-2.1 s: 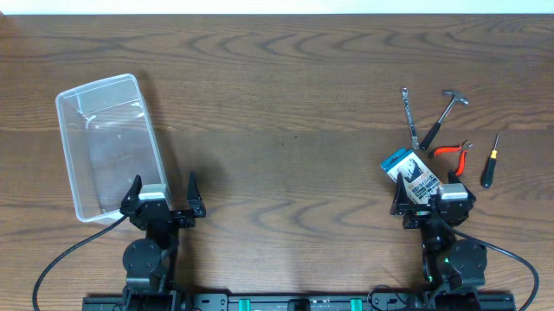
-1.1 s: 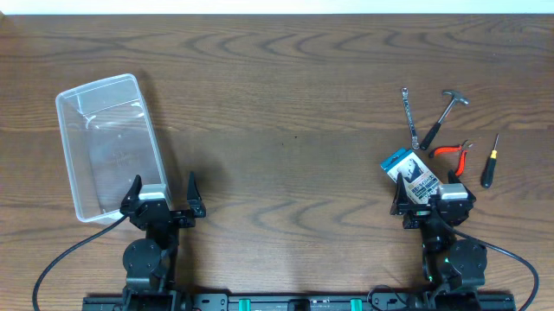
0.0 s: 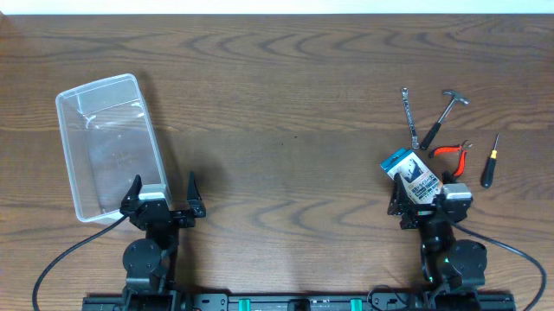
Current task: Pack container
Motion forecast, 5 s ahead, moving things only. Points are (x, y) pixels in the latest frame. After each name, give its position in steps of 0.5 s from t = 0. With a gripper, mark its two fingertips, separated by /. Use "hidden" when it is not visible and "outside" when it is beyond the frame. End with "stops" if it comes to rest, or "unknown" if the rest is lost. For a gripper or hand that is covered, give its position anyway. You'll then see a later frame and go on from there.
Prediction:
clear plastic container: (113, 148) (113, 148) (113, 148) (113, 148) (134, 143) (169, 134) (190, 138) (193, 140) (193, 140) (196, 132) (204, 113)
robot's left gripper: (143, 177)/(190, 173) (146, 155)/(193, 152) (131, 144)/(181, 131) (91, 120)/(92, 119) (131, 118)/(132, 118) (200, 109)/(200, 109) (239, 139)/(240, 139) (101, 142)/(102, 142) (102, 191)/(102, 190) (131, 171)/(131, 170) (165, 125)/(165, 124)
robot's right gripper: (396, 175)/(440, 173) (389, 170)/(432, 165) (382, 163)/(426, 155) (387, 162)/(423, 156) (384, 174)/(427, 167) (384, 172)/(427, 165) (384, 166)/(427, 159) stops

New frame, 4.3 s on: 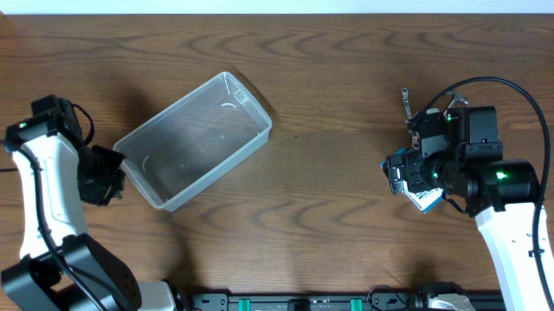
clear plastic container: (193, 140) (201, 121) (208, 102) (213, 91) (213, 91) (238, 107) (259, 121) (267, 127) (275, 133) (280, 136) (281, 136)
robot's left gripper: (121, 188)/(122, 188) (148, 132)/(148, 131) (157, 118)/(157, 117) (177, 78)/(178, 78) (239, 72)/(240, 71) (268, 98)/(268, 97) (321, 152)/(322, 152) (205, 105)/(206, 105) (186, 138)/(187, 138) (201, 141)/(202, 140) (204, 133)/(205, 133)

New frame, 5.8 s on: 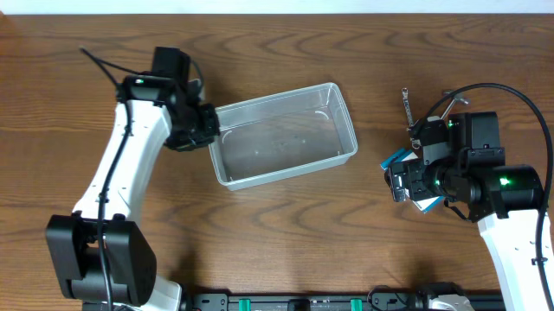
clear plastic container: (281, 136) (281, 136) (279, 134) (270, 127) stops
robot's left gripper: (215, 135)/(216, 135) (224, 125)/(225, 125) (227, 122)/(228, 122) (222, 96)/(223, 96) (212, 112)/(217, 111) (97, 147)/(141, 118) (86, 157)/(128, 123) (81, 157)/(124, 123) (79, 148)/(121, 114) stops
robot's right gripper: (386, 177)/(429, 168) (386, 178)/(429, 170) (386, 180)/(429, 172) (386, 181)/(429, 173) (397, 158)/(444, 157) (436, 149)/(484, 153) (427, 158)/(467, 145) (408, 167)/(445, 149) (401, 179)/(435, 162) (398, 182)/(430, 166) (400, 178)/(427, 167)

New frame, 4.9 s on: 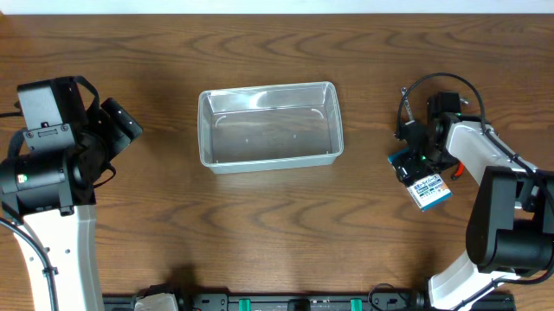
blue and white packet: (420, 178) (419, 177) (390, 123) (319, 101) (280, 131) (282, 138) stops
robot's right gripper: (399, 179)/(428, 167) (400, 177)/(427, 167) (381, 126)/(408, 111) (284, 99)/(304, 71) (269, 146)/(285, 116) (290, 93)/(320, 58) (408, 92)/(452, 89) (399, 126)/(436, 121) (399, 138)/(433, 133) (408, 139)/(425, 136) (415, 138)/(420, 137)

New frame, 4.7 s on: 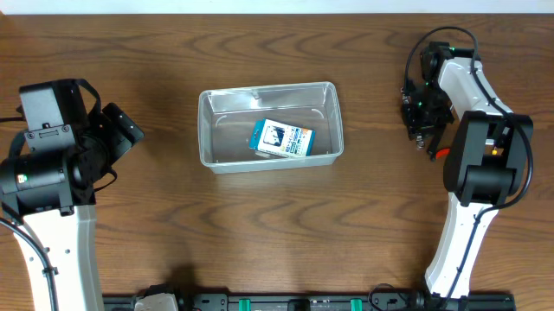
silver wrench: (412, 117) (412, 117) (348, 101) (296, 92) (298, 113) (299, 122) stops
robot's right gripper: (412, 138)/(422, 137) (414, 138)/(419, 137) (381, 87)/(384, 86) (297, 107)/(299, 105) (300, 135)/(307, 123) (321, 86)/(345, 66) (458, 68)/(495, 89) (452, 91)/(481, 111) (439, 108)/(467, 124) (439, 104)/(463, 117) (442, 109)/(457, 117)

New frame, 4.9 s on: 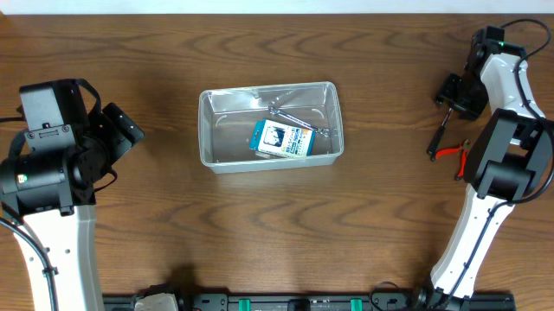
small hammer with black handle: (446, 123) (445, 123) (442, 119) (389, 100) (310, 103) (286, 129) (288, 137) (282, 139) (273, 143) stops
robot's right gripper: (440, 107)/(459, 118) (446, 115)/(452, 118) (448, 117)/(449, 118) (393, 67)/(394, 67) (285, 103)/(285, 102) (276, 143)/(278, 124) (292, 84)/(322, 51) (440, 76)/(479, 104) (433, 113)/(462, 142) (435, 129)/(459, 161) (431, 137)/(453, 168)

